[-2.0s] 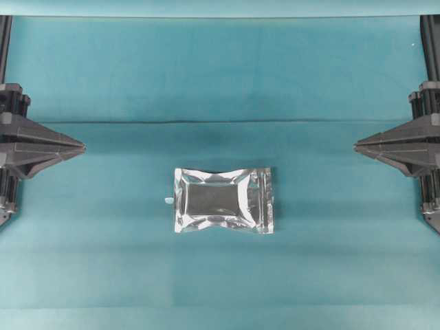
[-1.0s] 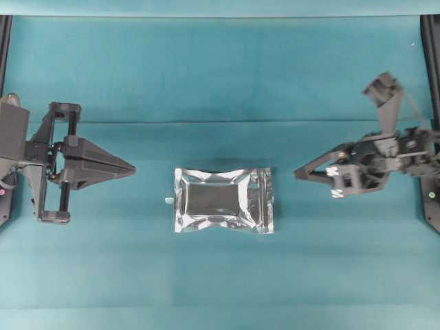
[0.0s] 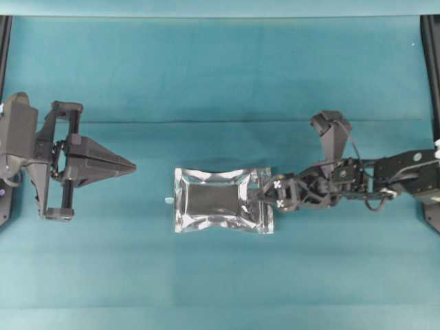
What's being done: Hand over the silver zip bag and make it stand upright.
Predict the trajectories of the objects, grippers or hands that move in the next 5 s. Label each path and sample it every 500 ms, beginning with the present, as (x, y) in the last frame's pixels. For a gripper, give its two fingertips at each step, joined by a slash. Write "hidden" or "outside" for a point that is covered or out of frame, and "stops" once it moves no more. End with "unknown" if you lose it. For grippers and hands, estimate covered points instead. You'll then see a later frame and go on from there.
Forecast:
silver zip bag: (223, 200) (223, 200) (221, 200) (222, 200) (226, 199) (239, 195) (235, 194) (229, 189) (225, 184) stops
left gripper: (136, 166)/(136, 169) (137, 166)/(137, 169) (137, 166)/(137, 169) (137, 166)/(137, 169) (137, 166)/(137, 168) (137, 166)/(137, 168) (137, 166)/(137, 168) (132, 167)/(132, 170) (130, 168)/(130, 172) (140, 165)/(139, 182) (150, 162)/(149, 192)
right gripper: (248, 195)/(251, 199) (240, 195)/(243, 200) (236, 196)/(237, 199) (237, 196)/(238, 199) (238, 194)/(239, 198) (240, 188)/(241, 191) (237, 187)/(238, 190) (232, 183)/(233, 186) (229, 179)/(229, 182) stops

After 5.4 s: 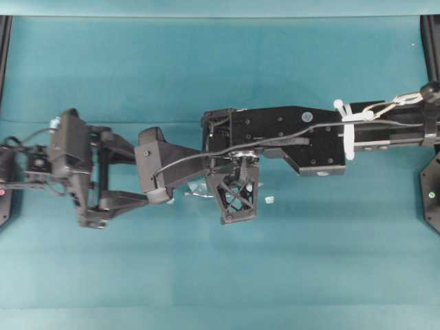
left gripper: (158, 159)/(157, 199) (188, 161)/(188, 205) (212, 162)/(213, 208) (221, 167)/(221, 204) (225, 184)/(225, 192) stops
right gripper: (229, 179)/(229, 182) (229, 179)/(229, 182) (229, 179)/(229, 182) (229, 179)/(229, 182) (229, 179)/(229, 182) (229, 179)/(229, 182) (229, 178)/(229, 183) (227, 174)/(227, 187) (221, 161)/(221, 198) (218, 150)/(218, 194) (239, 147)/(240, 194)

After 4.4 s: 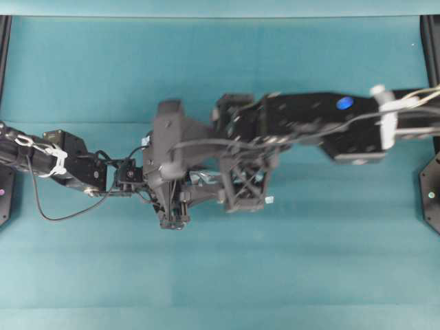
right gripper: (214, 150)/(214, 194) (234, 148)/(236, 195) (263, 146)/(262, 192) (281, 144)/(281, 192) (290, 144)/(289, 191) stops

